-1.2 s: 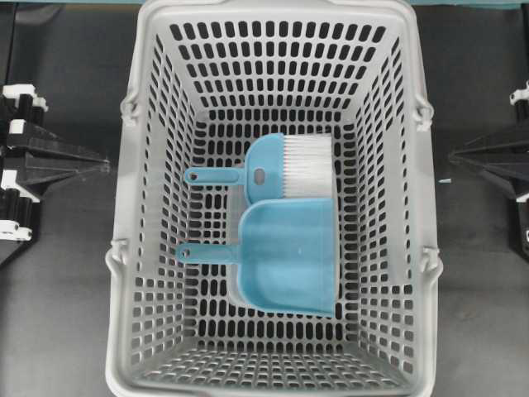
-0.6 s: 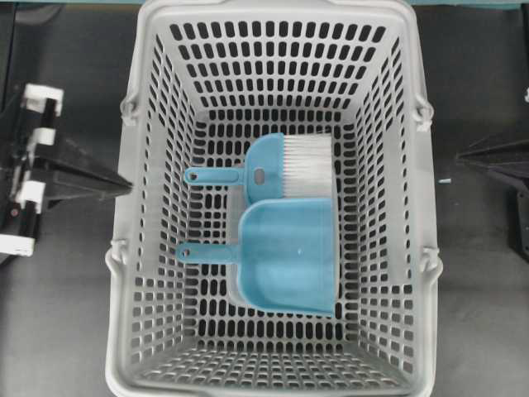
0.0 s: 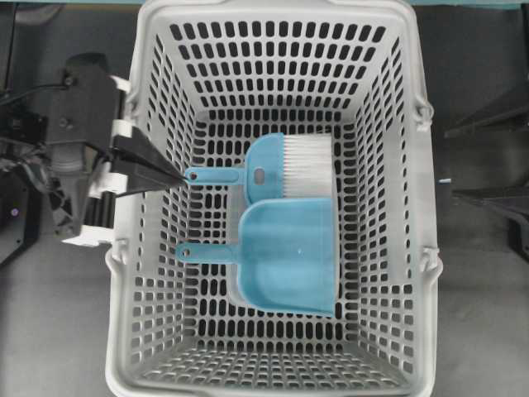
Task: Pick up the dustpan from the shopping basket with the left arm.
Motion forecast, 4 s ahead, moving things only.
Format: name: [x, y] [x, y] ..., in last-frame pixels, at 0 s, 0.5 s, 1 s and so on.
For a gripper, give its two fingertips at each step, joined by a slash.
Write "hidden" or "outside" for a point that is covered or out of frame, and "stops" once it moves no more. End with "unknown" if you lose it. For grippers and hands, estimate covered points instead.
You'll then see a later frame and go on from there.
blue dustpan: [279, 256] [279, 256] [279, 256] [279, 256] [279, 256] [290, 227] [302, 193] [299, 191] [297, 190]
robot's left gripper: [188, 182]/[188, 189] [215, 190]/[214, 208] [229, 214]/[222, 277] [225, 226]/[219, 283] [225, 242]/[223, 265] [249, 196]/[248, 222] [242, 182]/[240, 210] [241, 178]/[240, 206] unknown
robot's right gripper: [466, 210]/[458, 133] [449, 211]/[442, 137] [448, 211]/[441, 138] [447, 212]/[440, 141] [446, 214]/[439, 145] [450, 214]/[443, 145] [455, 214]/[447, 145] [455, 214]/[447, 145] unknown

